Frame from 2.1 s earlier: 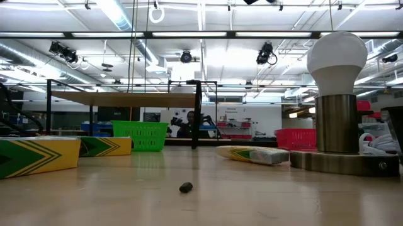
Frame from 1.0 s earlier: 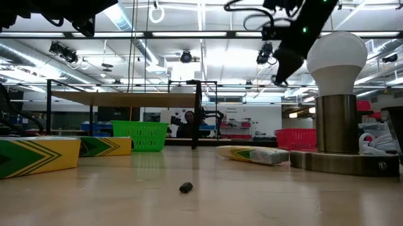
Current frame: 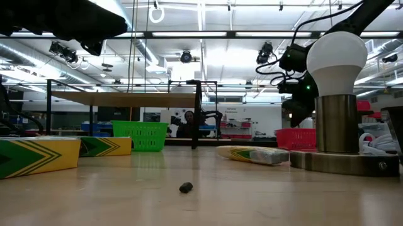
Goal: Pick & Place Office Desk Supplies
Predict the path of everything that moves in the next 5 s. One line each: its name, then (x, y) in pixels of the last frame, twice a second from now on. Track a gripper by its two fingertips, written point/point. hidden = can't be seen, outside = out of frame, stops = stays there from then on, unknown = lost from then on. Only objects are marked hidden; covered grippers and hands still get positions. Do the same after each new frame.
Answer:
robot's left gripper: (127, 27)/(123, 22) (127, 27)/(123, 21) (124, 24)/(119, 17) (92, 14)/outside outside outside outside outside outside stops
robot's right gripper: (292, 128)/(293, 127) (293, 129)/(299, 125) (297, 135)/(301, 132) (244, 83)/(246, 85) (251, 18)/(249, 24) (279, 3)/(270, 10) (277, 13)/(268, 19) (278, 15)/(268, 21) (279, 17)/(269, 22) stops

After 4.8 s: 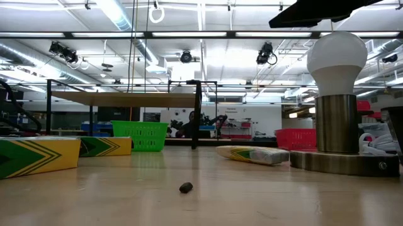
red rubber band: hidden hidden hidden hidden (151, 54) (197, 20) (190, 10) (201, 7) (212, 6) (221, 12) (229, 5)
robot's left gripper: outside outside outside outside (138, 34)/(138, 34) (182, 6)/(182, 6) outside outside outside outside outside
robot's right gripper: (278, 19)/(269, 24) (277, 19)/(269, 24) (280, 16)/(269, 22) outside outside/(237, 8) outside/(233, 12) outside outside outside/(208, 0) outside (212, 2)/(212, 2)

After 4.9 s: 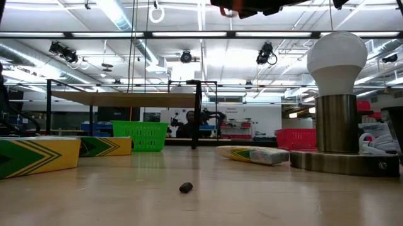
red rubber band: (230, 4) (223, 10) (216, 35) (238, 81) (259, 100) (279, 110) (298, 120) (291, 123) (283, 122) hidden hidden
robot's left gripper: outside outside outside (147, 22)/(136, 4) (147, 23)/(136, 5) (147, 23)/(136, 5) (147, 23)/(136, 5) (147, 23)/(137, 5) (147, 24)/(136, 7) stops
robot's right gripper: outside (212, 6)/(212, 6) (208, 19)/(208, 19) (227, 75)/(227, 75) (275, 106)/(275, 106) (304, 113)/(304, 113) (300, 121)/(300, 121) (291, 125)/(295, 121) (289, 124)/(293, 120) (304, 131)/(305, 127) (295, 130)/(297, 127)

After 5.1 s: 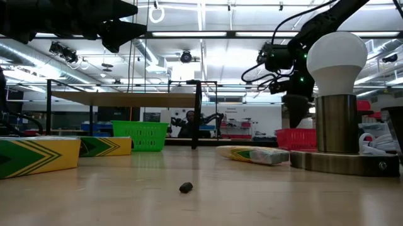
green plastic basket: (140, 136) (140, 136) (140, 136) (140, 136) (140, 135) (141, 135) (142, 134) (146, 129) (164, 122) (161, 116) (164, 135)
yellow and green crayon box: (98, 146) (98, 146) (98, 146) (98, 146) (97, 146) (96, 146) (95, 146) (94, 146) (94, 146) (73, 147) (73, 147)
robot's left gripper: (147, 27)/(136, 10) (147, 31)/(137, 14) (151, 43)/(142, 28) (144, 68)/(141, 57) (144, 67)/(143, 58) (144, 67)/(143, 58) (144, 67)/(143, 58) (144, 67)/(143, 58) (145, 64)/(143, 54) stops
robot's right gripper: (292, 130)/(294, 127) (256, 117)/(257, 116) (222, 69)/(218, 70) (184, 105)/(178, 98) (154, 120)/(152, 113) (160, 131)/(157, 124) (162, 132)/(160, 128) (172, 137)/(171, 135) (200, 115)/(198, 114) (209, 98)/(203, 97) (192, 94)/(178, 91)

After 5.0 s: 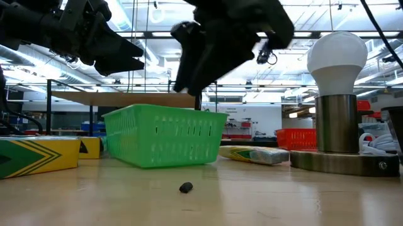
green plastic basket: (164, 135) (164, 135) (167, 134) (179, 133) (181, 136) stops
robot's left gripper: (145, 65)/(142, 53) (145, 64)/(142, 52) (145, 63)/(143, 51) (145, 63)/(143, 51) (142, 65)/(135, 50) (131, 1)/outside outside (78, 52)/(34, 30) (84, 58)/(45, 42) (102, 99)/(78, 89) (93, 124)/(71, 124)
robot's right gripper: (192, 94)/(178, 91) (157, 104)/(156, 103) (165, 124)/(165, 124) (186, 131)/(186, 131) (171, 101)/(169, 98) (152, 75)/(151, 70) (98, 8)/(99, 15) outside outside outside (141, 5)/(141, 12)

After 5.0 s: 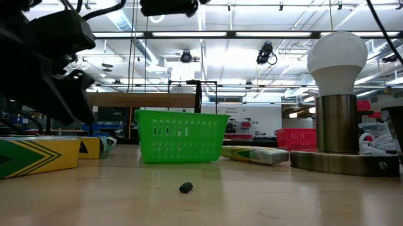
yellow and green crayon box: (73, 147) (74, 147) (79, 146) (77, 144) (74, 135) (74, 123) (86, 90) (82, 63) (81, 52) (88, 51) (98, 50)
robot's left gripper: (93, 124)/(71, 124) (70, 140)/(42, 142) (84, 141)/(70, 154) (82, 143)/(82, 144) (74, 125)/(74, 125) (75, 111)/(75, 111) (85, 73)/(85, 73) (79, 30)/(79, 30) (75, 31)/(75, 31) (94, 31)/(94, 31) (108, 29)/(108, 29)
robot's right gripper: (141, 5)/(141, 12) (202, 24)/(202, 24) (213, 21)/(214, 20) (212, 20)/(214, 20) (215, 20)/(216, 21) (223, 77)/(221, 74) (193, 75)/(191, 65) (173, 92)/(171, 75) (152, 72)/(153, 51) (135, 66)/(138, 42) (130, 58)/(132, 39)

